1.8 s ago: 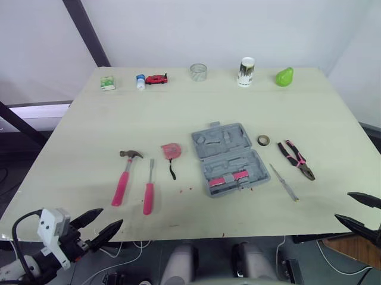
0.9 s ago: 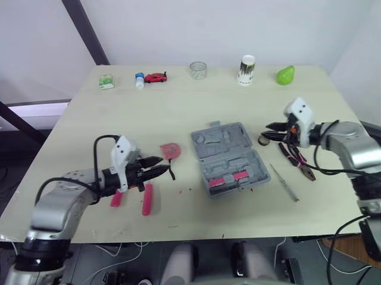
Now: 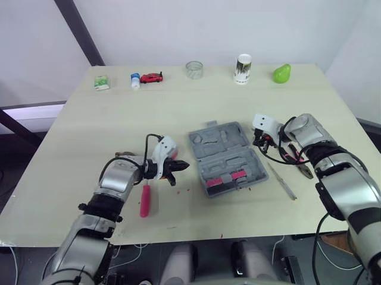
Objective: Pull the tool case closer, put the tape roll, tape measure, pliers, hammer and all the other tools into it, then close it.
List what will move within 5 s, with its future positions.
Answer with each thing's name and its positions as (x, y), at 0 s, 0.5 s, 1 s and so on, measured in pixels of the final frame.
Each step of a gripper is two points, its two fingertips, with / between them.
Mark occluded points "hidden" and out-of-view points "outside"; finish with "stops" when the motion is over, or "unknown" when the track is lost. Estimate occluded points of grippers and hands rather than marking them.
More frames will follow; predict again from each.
grey plastic tool case: (230, 160) (227, 159) (225, 165) (223, 172) (221, 179) (220, 188) (219, 194) (219, 199) (219, 204) stops
left gripper: (189, 164)/(190, 165) (199, 160)/(199, 162) (196, 165)/(197, 166) (194, 169)/(195, 170) (192, 175)/(193, 176) (190, 183)/(191, 184) (189, 188)/(190, 189) (188, 194)/(189, 195) (188, 199)/(188, 200) stops
right gripper: (254, 142)/(253, 144) (250, 146)/(249, 148) (249, 155)/(248, 156) (247, 164)/(247, 165) (247, 172)/(246, 173) (246, 182)/(246, 183) (246, 188)/(246, 189) (246, 190)/(245, 192) (247, 195)/(246, 197) stops

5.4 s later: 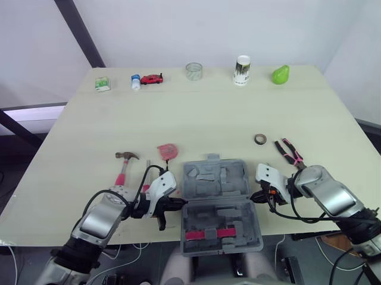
black tape roll: (260, 139) (261, 140) (261, 140) (261, 140) (261, 140) (261, 140) (261, 140) (259, 140) (253, 139) (237, 143) (178, 172)
left gripper: (187, 202)/(188, 203) (171, 185)/(172, 186) (154, 176)/(158, 179) (135, 180)/(146, 187) (116, 184)/(133, 194) (139, 162)/(157, 176) (147, 154)/(162, 173) (149, 154)/(162, 175) (151, 155)/(164, 176) (147, 159)/(160, 180) (118, 181)/(132, 201)
right gripper: (250, 198)/(249, 199) (257, 176)/(256, 178) (270, 164)/(268, 168) (295, 166)/(286, 177) (319, 168)/(305, 185) (290, 141)/(280, 161) (261, 133)/(261, 150) (256, 138)/(257, 146) (252, 139)/(252, 143) (238, 144)/(236, 148) (181, 173)/(179, 177)

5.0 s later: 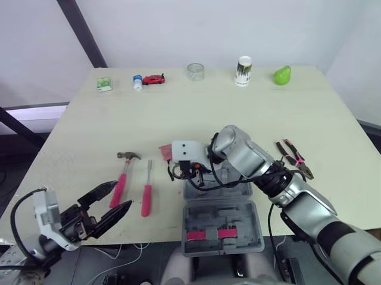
black tape roll: (178, 172) (185, 172) (189, 173) (190, 172) (190, 172) (190, 172) (190, 172) (191, 172) (194, 172) stops
left gripper: (118, 181)/(132, 201) (118, 178)/(133, 197) (119, 176)/(134, 196) (122, 177)/(136, 196) (124, 177)/(138, 197) (125, 175)/(139, 195) (127, 175)/(140, 193) (125, 178)/(141, 191) (97, 212)/(118, 217) (91, 212)/(112, 215) (115, 184)/(134, 194)
right gripper: (181, 173)/(179, 177) (187, 173)/(185, 177) (191, 173)/(189, 179) (191, 173)/(190, 181) (192, 173)/(190, 184) (185, 167)/(182, 176) (186, 168)/(184, 175) (194, 155)/(191, 164) (279, 181)/(267, 194) (328, 196)/(311, 209) (307, 170)/(291, 186)

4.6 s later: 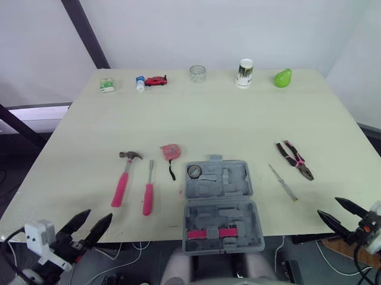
pink tape measure: (171, 151) (171, 151) (171, 151) (171, 151) (173, 151) (172, 160) (169, 183) (168, 201) (167, 208) (166, 212) (166, 212)
left gripper: (91, 210)/(113, 213) (121, 177)/(139, 189) (140, 164)/(163, 169) (160, 160)/(175, 161) (166, 161)/(173, 161) (168, 173)/(171, 172) (166, 199)/(169, 199) (160, 215)/(165, 219) (148, 214)/(160, 228) (145, 210)/(159, 231) (156, 202)/(163, 226)
right gripper: (335, 198)/(317, 210) (300, 164)/(284, 180) (270, 148)/(258, 172) (264, 149)/(255, 176) (265, 152)/(257, 179) (266, 156)/(259, 185) (265, 165)/(263, 197) (263, 173)/(265, 210) (261, 176)/(264, 213) (259, 178)/(262, 216) (260, 179)/(262, 218)

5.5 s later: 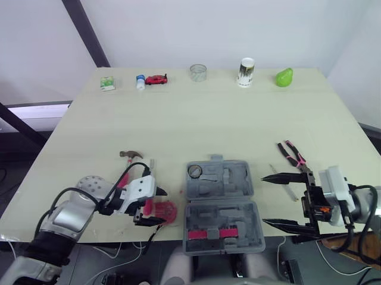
pink tape measure: (166, 212) (166, 210) (166, 213) (165, 224) (172, 189) (198, 166) (207, 165) (228, 173) (278, 194) (276, 199) (272, 199)
left gripper: (167, 194)/(167, 221) (169, 196)/(168, 221) (169, 202)/(169, 226) (168, 211)/(168, 238) (176, 176)/(178, 202) (200, 154)/(203, 179) (210, 153)/(213, 178) (216, 147)/(223, 174) (193, 160)/(199, 190) (183, 172)/(186, 208) (175, 181)/(174, 217)
right gripper: (261, 179)/(262, 220) (261, 181)/(262, 221) (262, 181)/(262, 221) (261, 175)/(259, 211) (249, 163)/(240, 185) (221, 159)/(212, 170) (211, 159)/(208, 163) (231, 168)/(230, 170) (281, 187)/(279, 190) (278, 194)/(276, 196) (270, 192)/(268, 194)

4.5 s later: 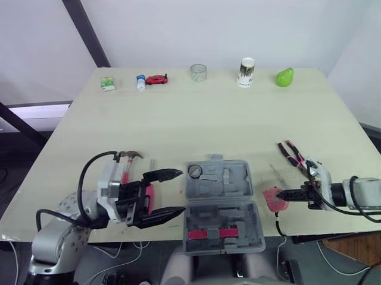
pink tape measure: (276, 199) (272, 199) (272, 198) (272, 198) (273, 199) (273, 199) (254, 164) (245, 166) (239, 167) stops
thin clear tester screwdriver: (284, 182) (284, 182) (289, 178) stops
left gripper: (183, 172)/(186, 208) (175, 181)/(174, 217) (171, 181)/(170, 217) (165, 184)/(163, 219) (163, 185)/(160, 220) (166, 181)/(163, 216) (166, 174)/(168, 205) (158, 172)/(163, 202) (154, 170)/(161, 199) (156, 168)/(163, 197) (157, 167)/(164, 195)
right gripper: (278, 194)/(276, 196) (270, 192)/(268, 194) (286, 182)/(283, 207) (274, 183)/(278, 209) (266, 186)/(276, 213) (266, 188)/(273, 210) (249, 155)/(254, 176) (241, 157)/(246, 177) (236, 159)/(241, 178) stops

